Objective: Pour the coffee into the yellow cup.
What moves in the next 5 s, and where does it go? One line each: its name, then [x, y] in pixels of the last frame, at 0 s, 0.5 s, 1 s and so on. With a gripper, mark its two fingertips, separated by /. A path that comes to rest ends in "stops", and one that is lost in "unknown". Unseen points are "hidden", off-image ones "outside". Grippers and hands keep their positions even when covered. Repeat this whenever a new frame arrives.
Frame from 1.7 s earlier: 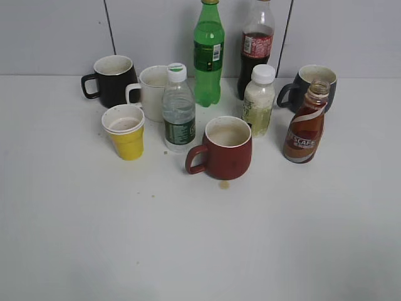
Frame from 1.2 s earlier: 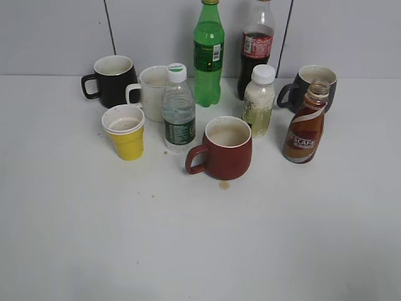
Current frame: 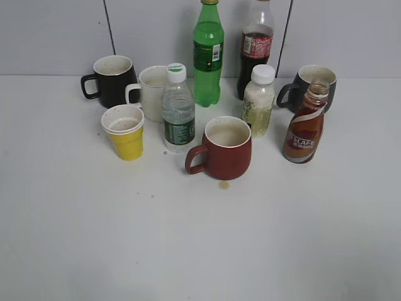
yellow paper cup: [125, 132] [125, 132] [125, 132] [125, 132] [125, 132] [125, 132] [125, 129] [124, 124] [124, 121] [124, 119] [117, 122]
robot's left gripper: outside outside outside [30, 75]/[44, 79] [53, 109]/[78, 119] [74, 131]/[100, 143] [107, 134]/[129, 148] [116, 124]/[138, 138] [121, 116]/[142, 129] [126, 111]/[146, 123] [126, 117]/[140, 125]
robot's right gripper: outside outside outside [346, 59]/[390, 48] [318, 110]/[356, 100] [305, 146]/[340, 137] [300, 142]/[335, 134] [300, 139]/[334, 131] stops

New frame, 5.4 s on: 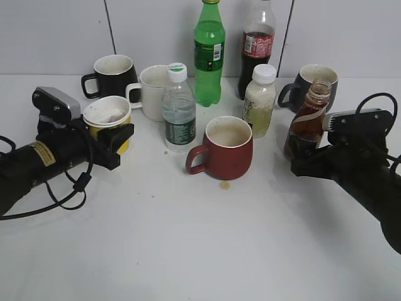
yellow paper cup: [110, 125] [112, 137] [131, 149] [144, 157] [156, 162] [179, 166] [185, 160] [184, 162] [185, 165] [186, 168] [187, 170]
brown Nescafe coffee bottle: [307, 124] [305, 124] [304, 123] [299, 118] [280, 94] [240, 104] [233, 102] [227, 100] [225, 100] stops
robot's left gripper: [116, 120]/[131, 128] [122, 131]/[135, 142] [145, 143]/[157, 158] [155, 148]/[166, 163] [163, 153]/[174, 169] [193, 159]/[204, 178] [197, 151]/[209, 169] [196, 153]/[208, 171] [195, 158]/[207, 177] [197, 161]/[208, 180] [198, 162]/[209, 181]
robot's right gripper: [295, 140]/[328, 135] [286, 137]/[318, 134] [282, 132]/[312, 129] [282, 132]/[307, 128] [260, 106]/[285, 90] [224, 115]/[241, 86] [229, 108]/[239, 77] [230, 102]/[238, 71] [232, 100]/[237, 69] [232, 97]/[236, 67] [233, 97]/[236, 66]

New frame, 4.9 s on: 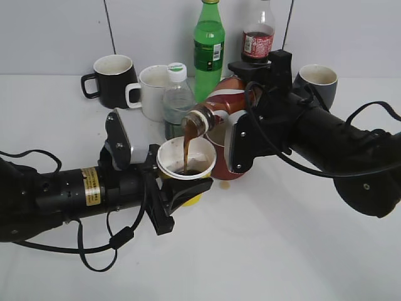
yellow paper cup: [187, 170] [187, 170] [187, 170] [187, 170] [187, 170] [186, 169] [184, 160] [145, 130] [107, 117] [117, 130] [126, 134]
brown Nescafe coffee bottle: [223, 102] [223, 101] [223, 100] [222, 100] [222, 99] [224, 98] [233, 92] [265, 74] [331, 85] [316, 114] [313, 119]
robot's left gripper: [198, 162]/[209, 181] [198, 162]/[209, 181] [198, 162]/[209, 181] [197, 162]/[209, 182] [197, 163]/[209, 182] [198, 162]/[209, 181] [197, 156]/[209, 174] [164, 124]/[179, 138] [114, 111]/[131, 119] [122, 127]/[137, 135] [131, 131]/[145, 138]
robot's right gripper: [233, 97]/[236, 66] [233, 96]/[236, 66] [233, 93]/[236, 63] [233, 93]/[236, 62] [234, 93]/[237, 62] [234, 93]/[238, 62] [231, 93]/[242, 61] [248, 83]/[276, 64] [304, 103]/[335, 99] [293, 131]/[321, 126] [293, 134]/[320, 129]

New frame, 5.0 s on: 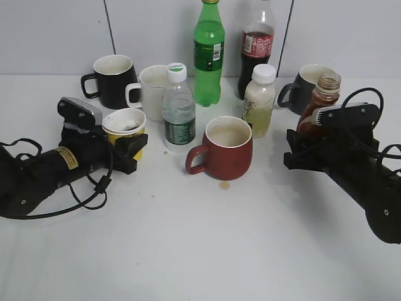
brown Nescafe coffee bottle: [313, 119] [313, 119] [306, 125] [301, 125] [303, 127] stops
robot's left gripper: [131, 131]/[145, 138] [128, 133]/[147, 143] [124, 138]/[148, 149] [114, 142]/[138, 154] [106, 147]/[131, 158] [89, 155]/[115, 166] [61, 145]/[94, 154] outside/[9, 160] outside stops
robot's right gripper: [293, 134]/[320, 129] [293, 134]/[320, 129] [287, 139]/[313, 134] [282, 137]/[308, 133] [283, 144]/[312, 140] [292, 158]/[323, 154] [297, 168]/[330, 163] [333, 199]/[371, 190] outside outside outside

